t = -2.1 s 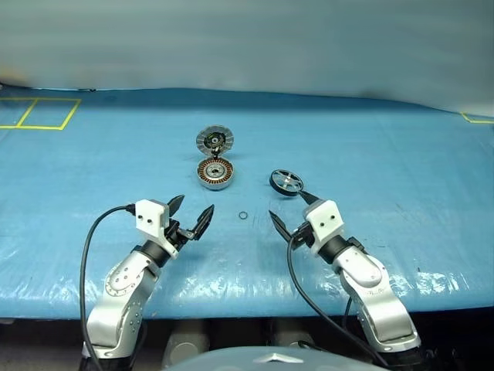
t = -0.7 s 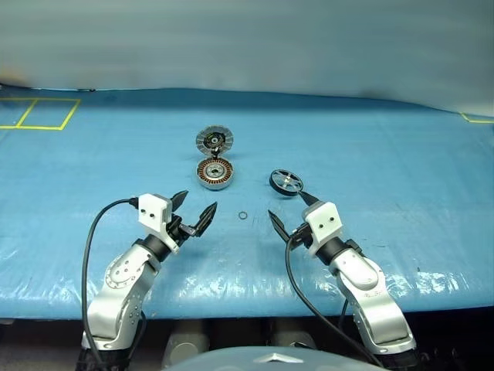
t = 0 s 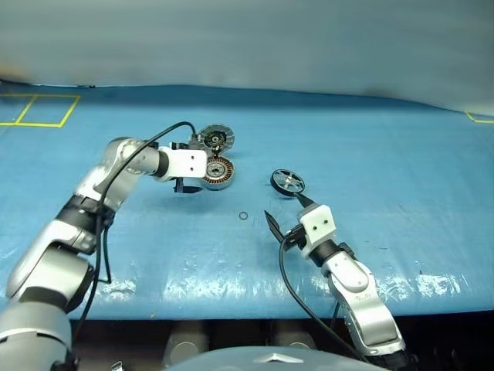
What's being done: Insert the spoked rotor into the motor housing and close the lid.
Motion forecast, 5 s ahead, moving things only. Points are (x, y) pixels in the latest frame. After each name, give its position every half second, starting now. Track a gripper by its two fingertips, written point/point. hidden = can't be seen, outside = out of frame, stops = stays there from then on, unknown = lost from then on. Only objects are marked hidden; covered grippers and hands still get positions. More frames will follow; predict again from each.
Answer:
motor housing with copper coils: (215, 173) (215, 173) (215, 173) (215, 173) (215, 173) (215, 173) (216, 183) (218, 196) (216, 218) (214, 226) (214, 228)
round ribbed motor lid: (215, 138) (215, 138) (215, 138) (215, 138) (215, 138) (215, 138) (219, 148) (223, 161) (223, 181) (221, 190) (220, 191)
left gripper: (207, 151)/(203, 189) (215, 158)/(205, 193) (218, 157)/(207, 195) (218, 157)/(206, 196) (219, 156)/(211, 190) (220, 160)/(210, 198) (222, 170)/(211, 204) (225, 182)/(211, 213) (223, 203)/(206, 235) (221, 211)/(204, 246) (219, 213)/(202, 254)
right gripper: (264, 210)/(294, 192) (281, 222)/(316, 210) (283, 219)/(318, 207) (282, 218)/(317, 206) (280, 219)/(315, 206) (283, 223)/(316, 211) (283, 223)/(317, 210) (283, 222)/(318, 209) (277, 218)/(311, 204) (272, 215)/(304, 199) (270, 216)/(301, 199)

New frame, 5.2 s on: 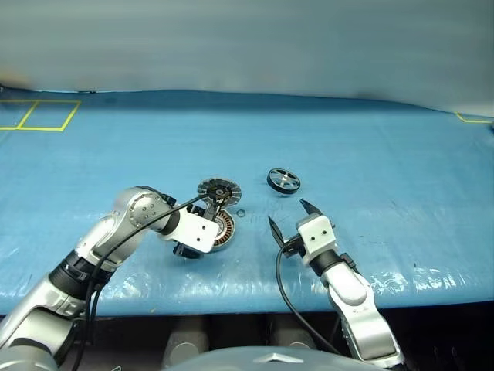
small dark washer ring: (241, 213) (239, 213) (240, 213) (239, 213) (239, 213) (244, 215) (223, 220) (211, 225) stops
left gripper: (218, 213)/(201, 257) (190, 201)/(200, 231) (189, 210)/(209, 238) (199, 216)/(218, 245) (197, 216)/(215, 245) (195, 220)/(214, 249) (190, 221)/(209, 249) (180, 217)/(200, 244) (178, 215)/(198, 241) (180, 218)/(201, 243) (181, 218)/(203, 243)
right gripper: (269, 216)/(300, 199) (252, 217)/(279, 196) (246, 222)/(265, 200) (235, 225)/(251, 201) (232, 221)/(242, 207) (239, 218)/(246, 210) (220, 225)/(223, 215) (210, 230)/(212, 220) stops

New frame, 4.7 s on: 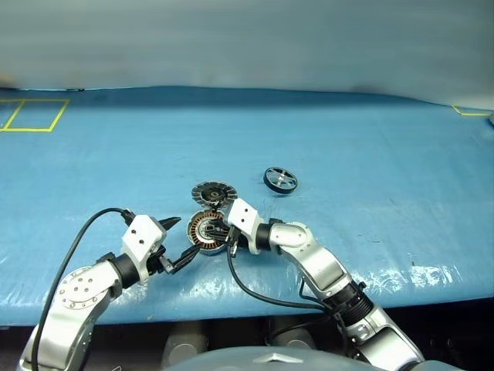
right gripper: (206, 232)/(209, 223) (207, 231)/(210, 222) (206, 232)/(209, 222) (204, 238)/(210, 218) (202, 238)/(209, 221) (204, 238)/(207, 230) (205, 234)/(207, 230) (204, 231)/(206, 227) (203, 233)/(205, 229) (201, 236)/(204, 232) (201, 227)/(204, 224)

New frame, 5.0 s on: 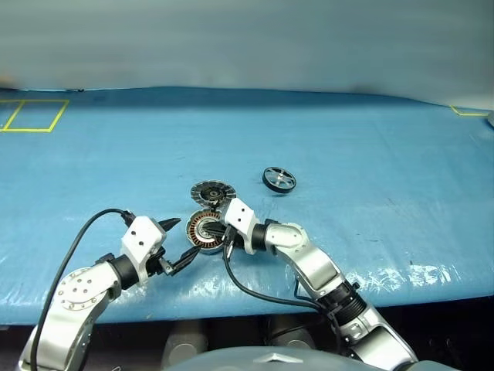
left gripper: (181, 220)/(201, 246) (183, 220)/(204, 245) (184, 216)/(205, 242) (179, 210)/(201, 233) (178, 213)/(200, 237) (174, 216)/(195, 240) (174, 216)/(196, 240) (176, 216)/(198, 240) stops
right gripper: (201, 227)/(204, 224) (200, 223)/(202, 220) (204, 220)/(206, 216) (213, 213)/(215, 209) (198, 224)/(201, 221) (204, 216)/(206, 213) (194, 220)/(196, 217) (195, 224)/(197, 220) (194, 218)/(196, 215) stops

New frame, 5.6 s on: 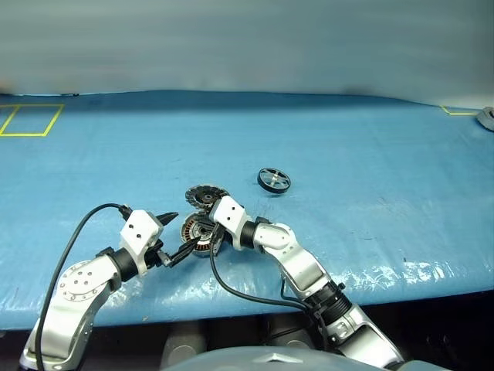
spoked rotor with black rim: (274, 180) (277, 181) (278, 181) (278, 181) (278, 182) (277, 183) (276, 185) (273, 195) (248, 219) (226, 229) (218, 227)
left gripper: (179, 213)/(201, 237) (187, 214)/(208, 240) (199, 214)/(218, 243) (201, 214)/(221, 243) (204, 214)/(224, 242) (207, 214)/(228, 241) (215, 215)/(235, 243) (199, 214)/(221, 240) (182, 218)/(205, 243) (177, 223)/(199, 247) (175, 224)/(197, 248)
right gripper: (194, 220)/(196, 217) (218, 201)/(221, 195) (262, 178)/(267, 168) (277, 180)/(282, 172) (276, 182)/(281, 175) (276, 185)/(280, 177) (275, 187)/(279, 179) (270, 197)/(274, 190) (247, 224)/(249, 212) (228, 235)/(229, 221) (219, 232)/(220, 219)

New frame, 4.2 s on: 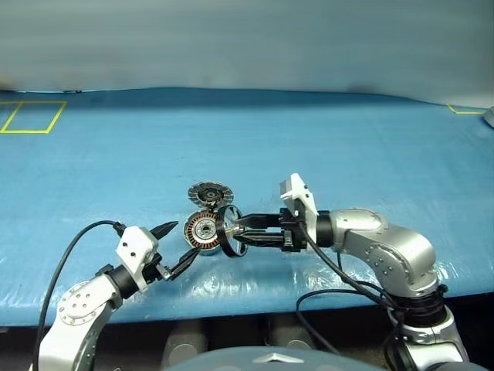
spoked rotor with black rim: (232, 231) (223, 228) (214, 226) (209, 224) (210, 224) (211, 223) (207, 226) stops
left gripper: (178, 222)/(201, 247) (176, 223)/(199, 247) (174, 225)/(197, 248) (174, 225)/(196, 249) (176, 223)/(198, 247) (177, 222)/(200, 246) (178, 222)/(200, 245) (171, 218)/(195, 240) (169, 216)/(193, 237) (173, 217)/(197, 238) (174, 216)/(198, 238)
right gripper: (233, 237)/(235, 222) (224, 234)/(226, 220) (215, 231)/(217, 218) (209, 230)/(211, 217) (211, 230)/(213, 216) (213, 230)/(216, 215) (204, 235)/(209, 211) (201, 227)/(205, 214) (203, 230)/(204, 226) (204, 240)/(206, 235) (198, 234)/(200, 230)

